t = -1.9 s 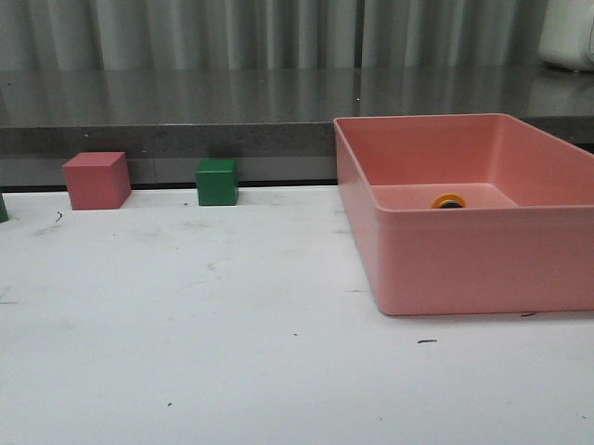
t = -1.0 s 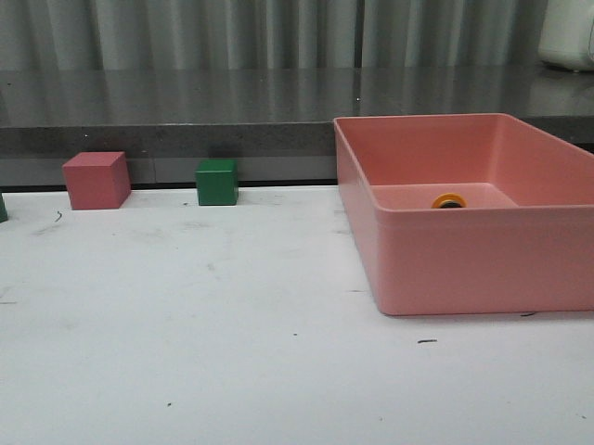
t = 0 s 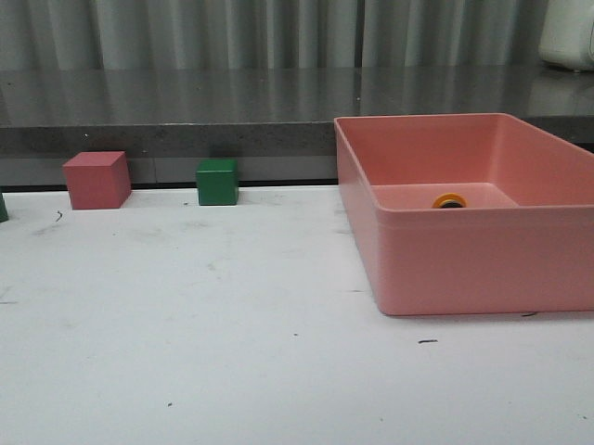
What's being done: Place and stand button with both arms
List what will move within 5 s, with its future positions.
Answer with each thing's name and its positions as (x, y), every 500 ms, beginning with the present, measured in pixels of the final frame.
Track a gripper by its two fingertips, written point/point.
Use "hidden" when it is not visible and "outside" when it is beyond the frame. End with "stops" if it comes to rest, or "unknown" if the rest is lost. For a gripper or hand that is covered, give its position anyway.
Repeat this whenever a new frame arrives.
yellow-capped push button: (454, 222) (454, 222) (454, 222) (454, 222) (454, 222) (454, 222) (454, 222) (454, 222) (456, 222) (454, 159) (331, 105)
robot's right gripper: outside outside outside outside outside (528, 50)/outside (447, 154)/(504, 153) (428, 214)/(478, 214) (443, 238)/(479, 239) (437, 170)/(474, 172) (293, 122)/(336, 122)

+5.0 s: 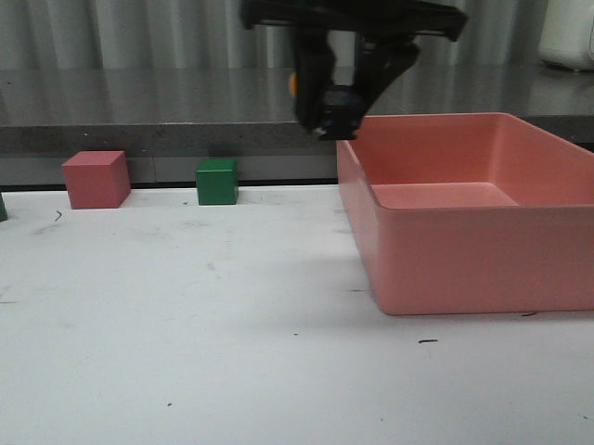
yellow-capped push button: (329, 104) (174, 207) (175, 264) (178, 278) (180, 286) stops
robot's left gripper: outside outside outside outside outside outside outside outside outside outside (20, 149)/(102, 155)
robot's right gripper: (289, 123)/(332, 124) (150, 227)/(199, 228) (152, 283)/(197, 284) (142, 286)/(201, 288) (172, 162)/(235, 151) (229, 17)/(298, 14) outside outside outside stops

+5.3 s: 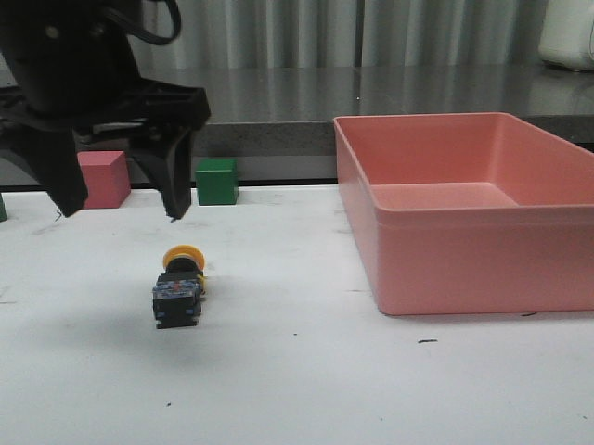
yellow-capped push button: (180, 286) (180, 286) (180, 286) (170, 261) (153, 219) (136, 176) (53, 148) hidden hidden (55, 199) (76, 249)
robot's left gripper: (89, 213)/(168, 216) (141, 263)/(211, 262) (156, 282)/(210, 281) (146, 285)/(196, 283) (155, 297)/(191, 297) (148, 185)/(181, 187) (62, 135)/(94, 136) outside/(11, 163) outside/(36, 124) (49, 193)/(81, 192) (76, 237)/(105, 237)

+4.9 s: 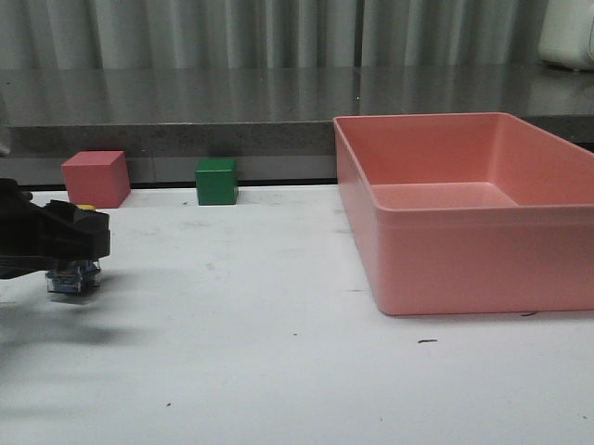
robot's left gripper: (73, 239)/(103, 238) (85, 237)/(115, 238) (57, 226)/(102, 227) outside/(17, 224) outside outside outside outside outside outside outside

